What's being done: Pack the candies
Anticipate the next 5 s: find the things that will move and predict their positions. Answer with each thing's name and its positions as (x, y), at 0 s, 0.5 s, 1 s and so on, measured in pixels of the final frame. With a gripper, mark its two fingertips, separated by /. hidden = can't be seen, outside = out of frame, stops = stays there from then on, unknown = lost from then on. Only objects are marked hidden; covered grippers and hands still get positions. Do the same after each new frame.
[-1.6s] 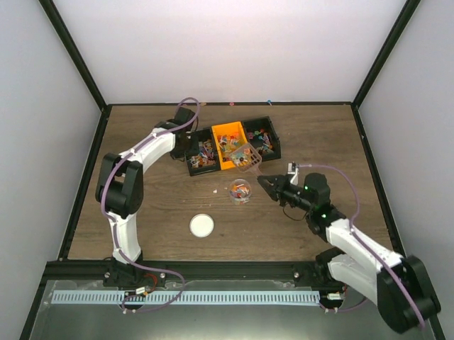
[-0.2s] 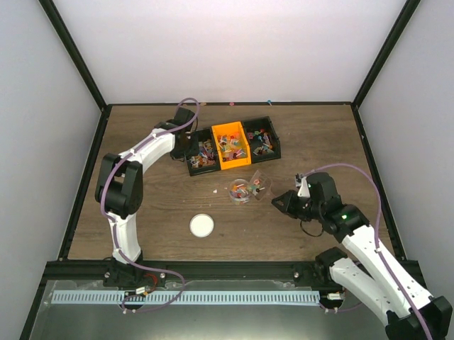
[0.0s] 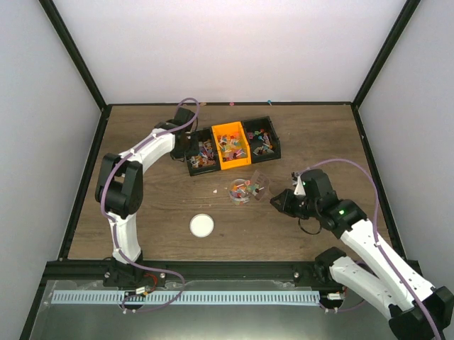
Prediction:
translucent slotted scoop: (260, 186) (253, 177) (246, 169) (239, 160) (204, 143) (200, 152) (198, 162) (196, 159) (195, 155) stops
orange candy bin: (231, 145) (231, 145) (231, 145) (231, 145) (224, 147) (223, 147) (222, 147) (221, 142) (219, 137) stops
black candy bin: (202, 152) (202, 152) (202, 152) (202, 152) (193, 152) (193, 152) (193, 152) (191, 151) (190, 149) stops
black candy bin: (262, 139) (262, 139) (262, 139) (262, 139) (253, 140) (253, 140) (253, 140) (251, 135) (249, 131) stops
robot's left gripper: (186, 153)/(195, 152) (186, 153)/(195, 152) (186, 153)/(195, 152) (183, 151)/(191, 149) (163, 151)/(174, 147) (161, 148)/(171, 143) (160, 149)/(172, 144) (160, 152)/(171, 147) stops
robot's right gripper: (271, 201)/(273, 202) (271, 199)/(272, 199) (259, 202)/(261, 202) (248, 178)/(250, 178) (208, 147)/(210, 148) (202, 153)/(203, 155) (199, 162)/(200, 164) (197, 158)/(197, 160) (200, 161)/(200, 162) (199, 156)/(199, 158) (194, 155)/(195, 156)

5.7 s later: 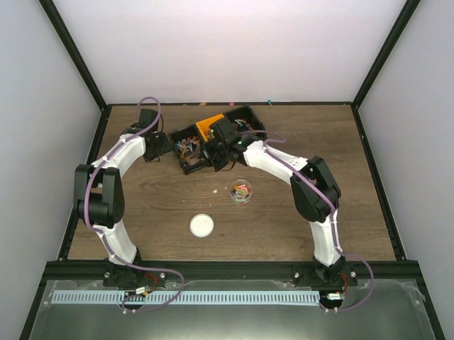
translucent slotted scoop: (194, 157) (194, 153) (196, 148) (198, 149) (200, 150) (197, 148) (193, 147) (196, 151) (198, 155) stops
orange candy bin: (216, 137) (217, 136) (217, 128) (217, 130) (217, 131) (214, 130) (212, 128) (214, 130) (215, 132) stops
black candy bin: (246, 127) (246, 124) (244, 117) (244, 117) (243, 117) (241, 116) (238, 115) (238, 116) stops
robot's right gripper: (200, 158)/(201, 160) (192, 145)/(193, 147) (204, 156)/(205, 157) (204, 159)/(205, 160) (203, 149)/(204, 151) (200, 150)/(201, 152) (199, 154)/(200, 156) (203, 159)/(204, 160) (205, 163)/(206, 164) (207, 166)/(207, 167) (211, 168)/(211, 169)

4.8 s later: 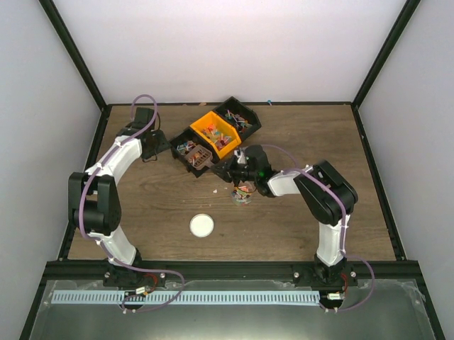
black candy bin: (192, 152) (192, 152) (192, 152) (193, 155) (192, 156) (191, 157) (192, 160) stops
robot's right gripper: (211, 168)/(212, 170) (205, 155)/(206, 156) (202, 159)/(203, 160) (205, 163)/(207, 164) (198, 164)/(199, 165) (203, 171)/(204, 172) (207, 173)/(208, 174) (212, 176)/(213, 177) (207, 170)/(208, 171) (209, 168)/(210, 169) (215, 170)/(216, 171)

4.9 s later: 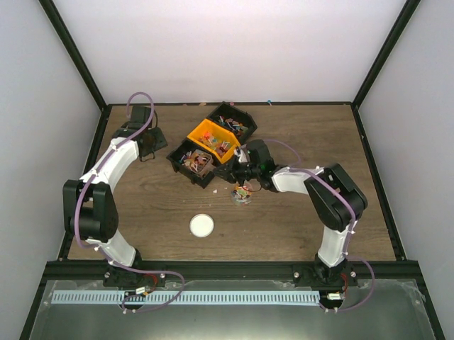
translucent slotted scoop: (202, 163) (215, 159) (223, 164) (242, 170) (256, 182) (264, 185) (264, 188) stops
robot's left gripper: (151, 146)/(163, 140) (151, 146)/(163, 140) (152, 146)/(163, 140) (154, 146)/(165, 141) (158, 148)/(169, 143) stops
robot's right gripper: (214, 171)/(215, 172) (227, 171)/(228, 172) (239, 178)/(239, 179) (259, 192)/(259, 193) (273, 204)/(273, 205) stops

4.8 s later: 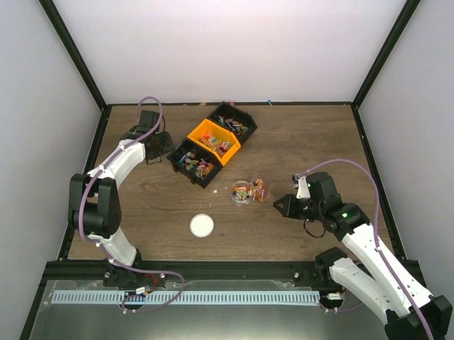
translucent slotted scoop: (262, 189) (262, 190) (262, 190) (259, 184) (261, 165) (264, 157) (264, 161) (264, 167) (268, 175) (271, 178) (273, 163)
orange candy bin: (214, 141) (214, 141) (214, 141) (214, 141) (214, 141) (214, 141) (217, 144) (224, 142) (230, 139) stops
black candy bin: (194, 163) (194, 163) (194, 163) (194, 163) (194, 163) (194, 163) (196, 163) (199, 155) (202, 146) stops
black candy bin: (233, 123) (233, 123) (233, 123) (233, 123) (233, 123) (233, 123) (239, 127) (250, 130) (259, 133) (262, 135) (262, 135)
robot's left gripper: (160, 149)/(172, 144) (160, 151)/(172, 146) (160, 151)/(172, 146) (161, 151)/(172, 146) (170, 158)/(180, 150) (179, 173)/(189, 164) (186, 173)/(188, 170) (186, 161)/(187, 160) (188, 146)/(190, 145) (187, 148)/(194, 146) (184, 137)/(194, 135)
robot's right gripper: (274, 205)/(276, 205) (270, 206)/(272, 206) (270, 204)/(272, 204) (272, 199)/(274, 199) (271, 183)/(272, 184) (275, 172)/(276, 173) (274, 171)/(275, 173) (274, 176)/(276, 179) (279, 184)/(281, 186) (281, 195)/(281, 196) (282, 185)/(282, 186)

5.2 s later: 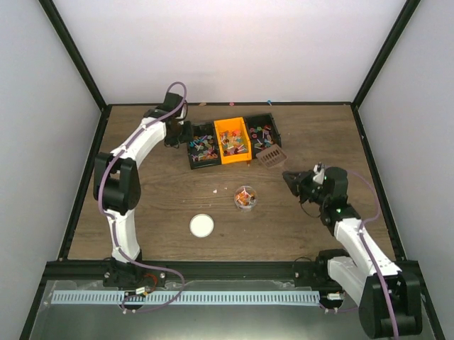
translucent slotted scoop: (273, 158) (244, 124) (236, 132) (230, 142) (228, 139) (226, 135) (227, 134) (224, 132) (228, 137) (243, 147) (250, 169)
orange candy bin: (233, 140) (233, 140) (231, 140) (227, 135) (226, 134) (223, 130) (225, 131) stops
black candy bin: (262, 135) (262, 135) (261, 135) (255, 128) (254, 127) (251, 120) (253, 123) stops
robot's left gripper: (182, 140)/(192, 137) (179, 144)/(189, 141) (182, 143)/(187, 142) (184, 144)/(185, 143) (185, 144)/(187, 144) (184, 143)/(186, 142) (185, 143)/(186, 143) (185, 144)/(187, 143) (186, 150)/(189, 148) (184, 153)/(190, 150) (183, 153)/(190, 151)
robot's right gripper: (284, 173)/(284, 174) (253, 130)/(253, 132) (244, 133)/(245, 135) (236, 142)/(237, 144) (233, 143)/(234, 145) (226, 141)/(227, 143) (229, 148)/(230, 150) (228, 144)/(228, 146) (235, 150)/(236, 152) (252, 163)/(253, 165) (266, 193)/(266, 194)

